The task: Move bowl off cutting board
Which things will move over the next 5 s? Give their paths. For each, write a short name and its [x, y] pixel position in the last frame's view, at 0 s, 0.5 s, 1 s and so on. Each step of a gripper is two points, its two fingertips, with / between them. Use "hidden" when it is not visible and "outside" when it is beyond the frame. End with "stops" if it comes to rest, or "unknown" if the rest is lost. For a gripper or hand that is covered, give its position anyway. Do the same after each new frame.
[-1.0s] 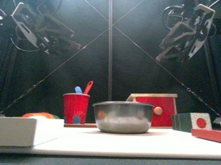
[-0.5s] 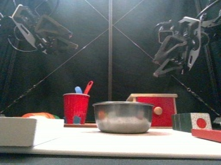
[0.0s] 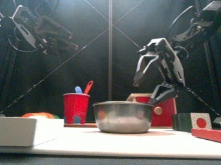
steel bowl: [123, 117] [123, 117] [122, 117] [124, 116] [124, 116] [123, 116] [127, 112] [133, 102] [148, 73] [200, 72] [220, 109]
left gripper: [71, 37]/[77, 48] [69, 38]/[76, 49] [67, 40]/[74, 51] [67, 41]/[74, 51] [67, 41]/[74, 52] [66, 42]/[73, 53] [66, 42]/[73, 53] [66, 42]/[73, 53] [66, 43]/[73, 54] [69, 45]/[75, 55] [69, 46]/[75, 56]
right gripper: [135, 85]/[146, 106] [127, 104]/[146, 123] [138, 112]/[143, 117] [141, 109]/[145, 113] [138, 107]/[145, 111] [135, 104]/[145, 110] [140, 105]/[147, 109] [146, 101]/[150, 104] [153, 76]/[156, 78] [198, 75]/[201, 76] [220, 105]/[220, 106]

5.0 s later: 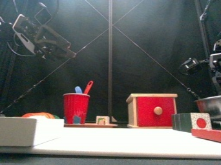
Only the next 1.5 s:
steel bowl: [220, 109] [218, 121] stops
left gripper: [69, 46]/[75, 56] [70, 46]/[75, 56] [70, 46]/[75, 56] [74, 42]/[78, 52]
right gripper: [220, 105]/[220, 106] [220, 113]/[220, 114] [212, 102]/[215, 102] [179, 77]/[181, 79]

